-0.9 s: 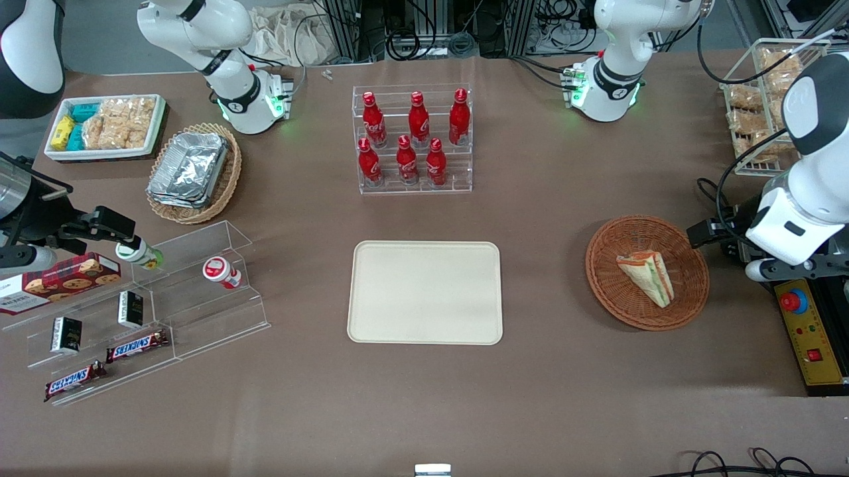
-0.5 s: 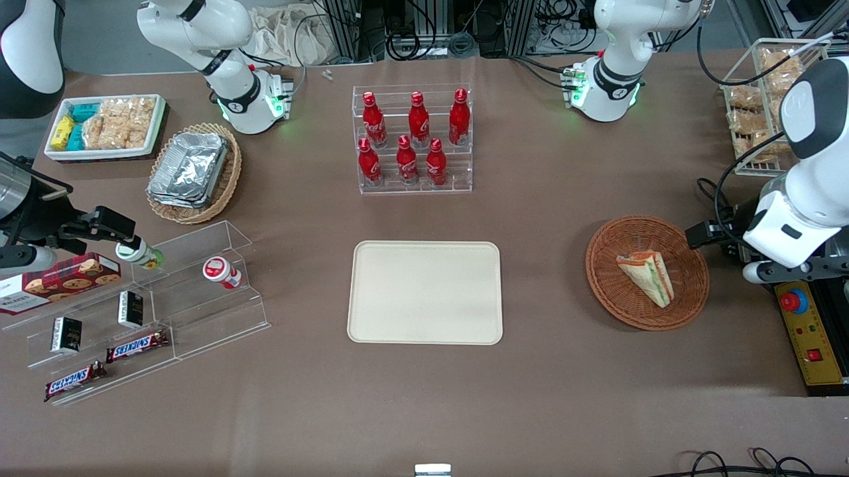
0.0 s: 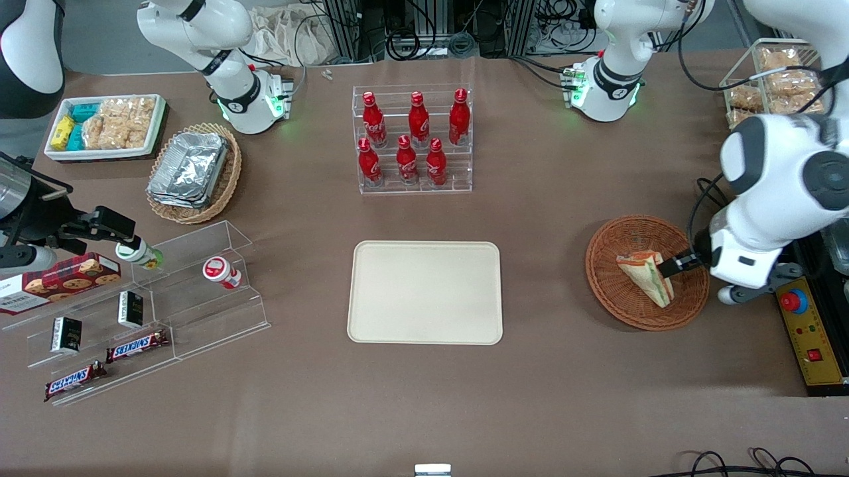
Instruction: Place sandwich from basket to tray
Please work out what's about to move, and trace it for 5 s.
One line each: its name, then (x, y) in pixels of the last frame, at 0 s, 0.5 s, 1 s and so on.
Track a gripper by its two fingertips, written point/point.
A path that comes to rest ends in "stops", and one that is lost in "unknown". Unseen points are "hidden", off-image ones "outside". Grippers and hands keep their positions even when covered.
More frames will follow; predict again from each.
wrapped triangular sandwich: (649, 276) (649, 276) (649, 276) (649, 276) (648, 275) (642, 273) (636, 271) (606, 272) (547, 277) (487, 282) (479, 285)
gripper: (664, 275)/(701, 258) (640, 277)/(670, 258) (648, 279)/(675, 259) (642, 279)/(667, 258) (639, 276)/(654, 263) (650, 272)/(656, 268) (660, 265)/(666, 262) (580, 254)/(587, 253) (501, 261)/(507, 261) (475, 269)/(481, 269) (474, 275)/(484, 275)

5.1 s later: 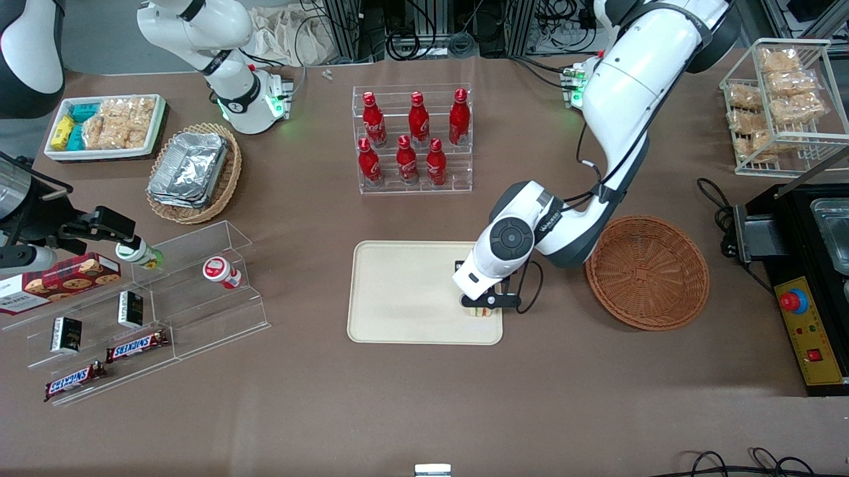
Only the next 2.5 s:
gripper: (471, 275)/(487, 275) (468, 286)/(505, 285) (561, 301)/(604, 290) (626, 261)/(670, 243) (641, 234)/(684, 222) (679, 229)/(726, 225)

